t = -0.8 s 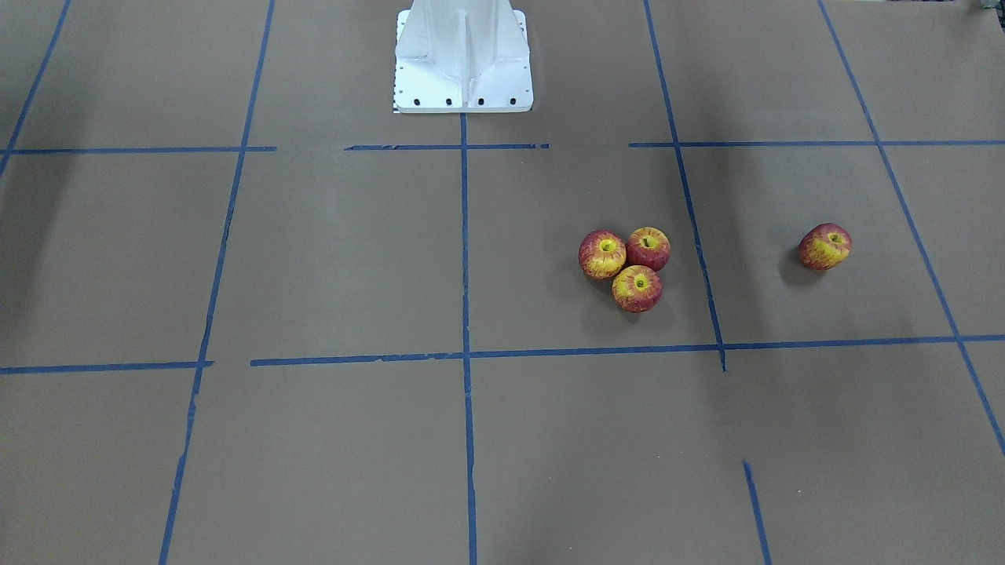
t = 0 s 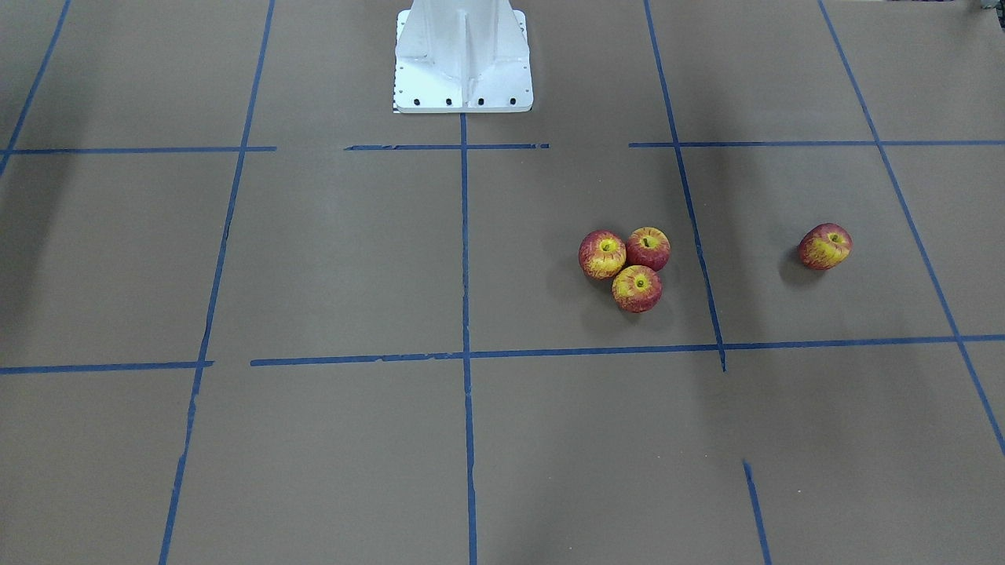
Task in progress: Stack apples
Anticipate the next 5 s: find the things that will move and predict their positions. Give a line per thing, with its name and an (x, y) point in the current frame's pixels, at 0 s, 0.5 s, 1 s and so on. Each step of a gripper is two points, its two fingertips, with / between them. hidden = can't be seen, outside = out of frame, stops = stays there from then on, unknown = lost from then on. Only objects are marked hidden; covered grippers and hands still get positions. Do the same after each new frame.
red-yellow apple: (824, 246) (824, 246) (824, 246) (824, 246) (824, 246) (816, 244) (797, 239) (779, 234) (701, 233) (656, 241) (647, 245)
robot's left gripper: outside outside/(997, 204) (952, 236)/(898, 232) (874, 247)/(826, 246) (857, 249)/(810, 247) (848, 249)/(803, 247) (834, 248)/(799, 245) (804, 230)/(767, 231) (712, 233)/(674, 242) (662, 236)/(627, 250) (658, 239)/(624, 254)

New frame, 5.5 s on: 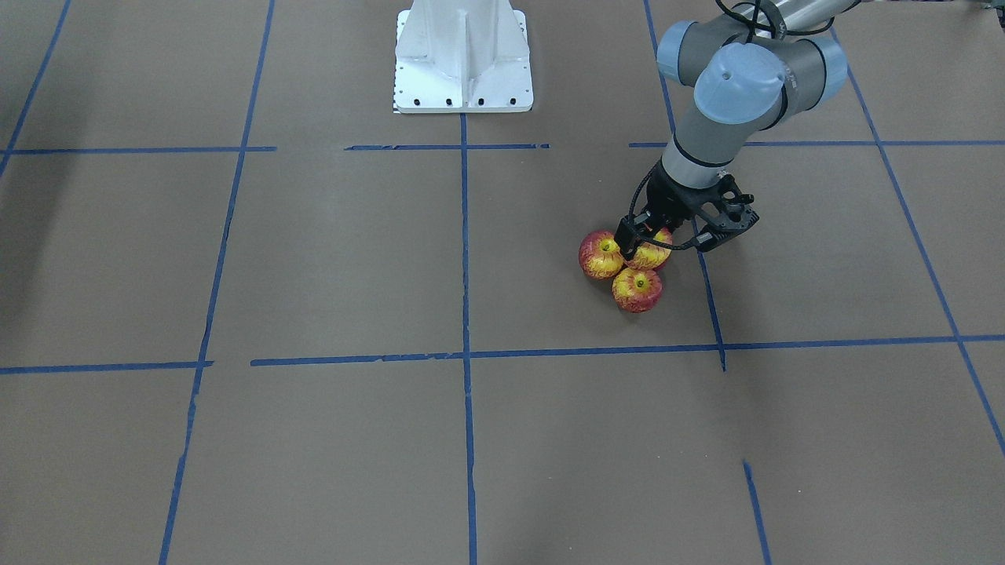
robot's left gripper: (659, 240)/(626, 256) (660, 240)/(627, 257) (661, 241)/(629, 259) (665, 239)/(628, 260) (673, 236)/(631, 259) (769, 251)/(721, 271) (972, 243)/(907, 246) outside outside outside outside

